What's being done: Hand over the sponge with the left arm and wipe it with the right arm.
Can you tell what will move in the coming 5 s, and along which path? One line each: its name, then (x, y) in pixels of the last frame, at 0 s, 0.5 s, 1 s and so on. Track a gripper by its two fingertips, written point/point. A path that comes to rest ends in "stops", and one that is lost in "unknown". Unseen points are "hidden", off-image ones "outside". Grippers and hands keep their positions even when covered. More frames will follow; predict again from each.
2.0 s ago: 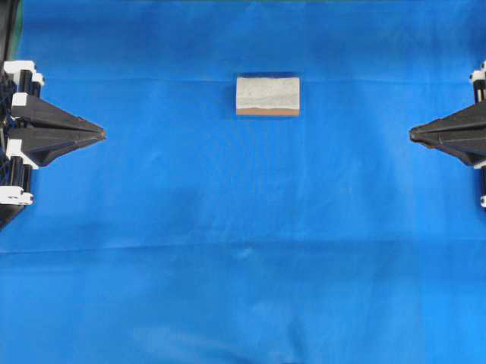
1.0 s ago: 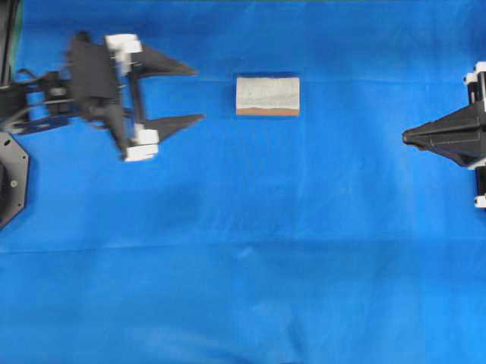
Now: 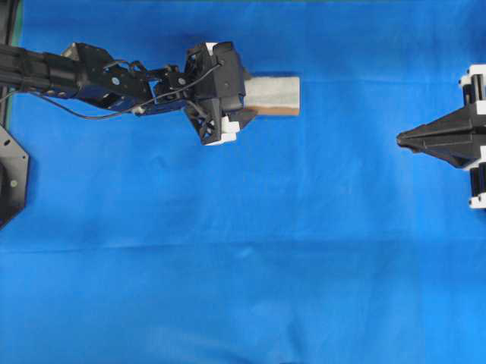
grey and orange sponge: (268, 96) (268, 95) (262, 104) (263, 141) (264, 156) stops
left gripper: (254, 77)/(258, 112) (254, 79)/(258, 113) (248, 93)/(249, 113) (245, 128)/(245, 148) (245, 141)/(244, 162) (245, 141)/(244, 162) (245, 141)/(244, 162) (244, 141)/(243, 162) (244, 141)/(243, 162) (236, 130)/(236, 165) (224, 121)/(224, 166)
right gripper: (396, 137)/(396, 142) (395, 137)/(395, 142) (392, 140)/(392, 144) (385, 136)/(385, 140) (364, 137)/(364, 141) (314, 139)/(315, 165) (276, 133)/(275, 172) (268, 134)/(264, 172) (266, 140)/(263, 164) (273, 143)/(271, 158) (279, 148)/(277, 160)

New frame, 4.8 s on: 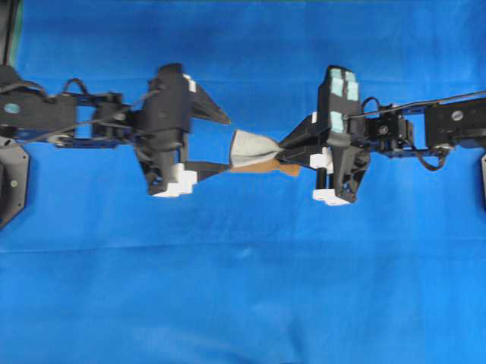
grey and orange sponge: (263, 153) (266, 162) (270, 171) (272, 166) (273, 133) (269, 130) (263, 170) (265, 166) (270, 129) (266, 166) (262, 212)
left gripper: (231, 121)/(231, 167) (214, 120)/(215, 166) (198, 118)/(199, 165) (188, 117)/(190, 165) stops
right gripper: (278, 145)/(276, 156) (280, 153)/(278, 165) (281, 162)/(280, 174) (283, 156)/(281, 167) (284, 124)/(282, 134) (283, 128)/(280, 139) (277, 172)/(275, 184) (278, 165)/(276, 176) (282, 122)/(279, 132) (280, 161)/(277, 172) (276, 209)/(274, 220)

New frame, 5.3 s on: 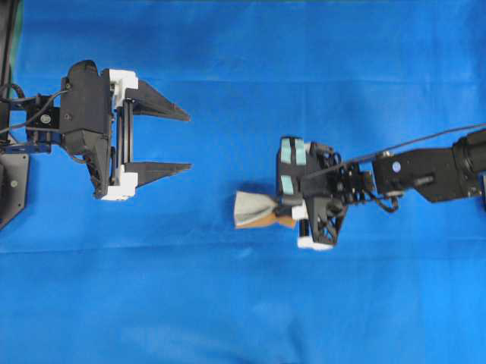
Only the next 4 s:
grey and orange sponge: (264, 210) (266, 157) stops
left gripper: (191, 119)/(191, 166) (191, 119)/(191, 166) (191, 119)/(191, 166) (191, 119)/(191, 166) (191, 119)/(191, 166) (191, 119)/(191, 166) (187, 117)/(188, 165) (158, 110)/(158, 161) (90, 109)/(89, 161)
right gripper: (276, 200)/(274, 212) (277, 148)/(275, 158) (276, 145)/(274, 155) (274, 138)/(270, 170) (272, 133)/(268, 168) (277, 115)/(272, 157) (285, 113)/(281, 157) (321, 107)/(319, 155) (408, 100)/(406, 150)

